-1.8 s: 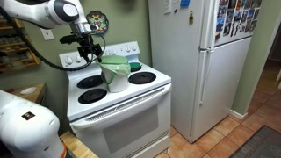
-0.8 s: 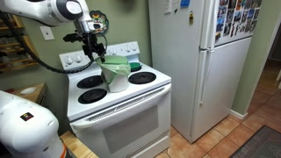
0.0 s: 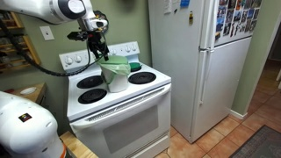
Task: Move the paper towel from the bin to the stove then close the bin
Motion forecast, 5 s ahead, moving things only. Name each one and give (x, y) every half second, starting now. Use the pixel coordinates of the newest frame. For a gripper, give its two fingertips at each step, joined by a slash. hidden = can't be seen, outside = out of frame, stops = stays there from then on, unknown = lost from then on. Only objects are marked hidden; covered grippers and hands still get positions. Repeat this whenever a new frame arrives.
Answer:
gripper: (107, 60)/(99, 59) (112, 63)/(105, 58) (116, 62)/(109, 56) (127, 60)/(120, 51) (127, 60)/(119, 48) (127, 59)/(119, 48) (127, 59)/(120, 48) (128, 61)/(122, 50) (131, 63)/(125, 52) (128, 66)/(123, 56) (129, 64)/(123, 54)

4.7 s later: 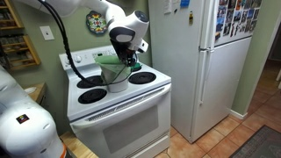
green bin lid: (112, 60) (112, 60) (112, 60) (111, 59) (110, 59) (107, 55) (104, 50) (100, 47) (95, 44) stops
gripper: (128, 67)/(123, 56) (129, 63)/(124, 53) (129, 64)/(124, 54) (128, 66)/(122, 55) (127, 64)/(122, 53) (122, 55)/(115, 43) (115, 46)/(108, 34) (107, 41)/(98, 28) (96, 36)/(87, 21) (99, 35)/(89, 21) (109, 37)/(100, 25)

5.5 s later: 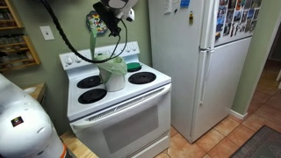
gripper: (109, 36)/(100, 24) (115, 37)/(110, 24) (119, 44)/(116, 34) (120, 44)/(116, 33) (115, 51)/(112, 44) (113, 60)/(111, 54) (113, 63)/(110, 58) (112, 65)/(109, 60) (113, 67)/(111, 64) (113, 65)/(113, 65) (114, 56)/(114, 56)

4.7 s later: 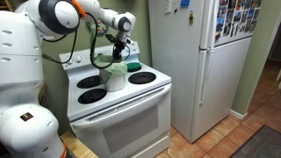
white paper towel: hidden (112, 59) (121, 49) (132, 49) (143, 51) (144, 59) (144, 68) (144, 76) (146, 76) (148, 77) (148, 77)
gripper: (113, 64)/(113, 64) (113, 51)/(113, 51) (121, 37)/(121, 37) (140, 39)/(140, 38) (141, 39)/(141, 39) (142, 45)/(142, 45) (142, 52)/(142, 51) (141, 52)/(139, 47) (136, 39)/(131, 33) (130, 34)/(123, 29) (115, 32)/(105, 28)

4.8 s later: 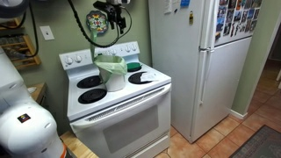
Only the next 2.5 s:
green bin lid: (93, 44) (93, 44) (93, 44) (94, 44) (99, 49) (109, 60)
gripper: (122, 34)/(113, 30) (111, 29)/(99, 27) (109, 28)/(95, 27) (106, 30)/(91, 29) (113, 34)/(98, 33) (115, 34)/(102, 33)

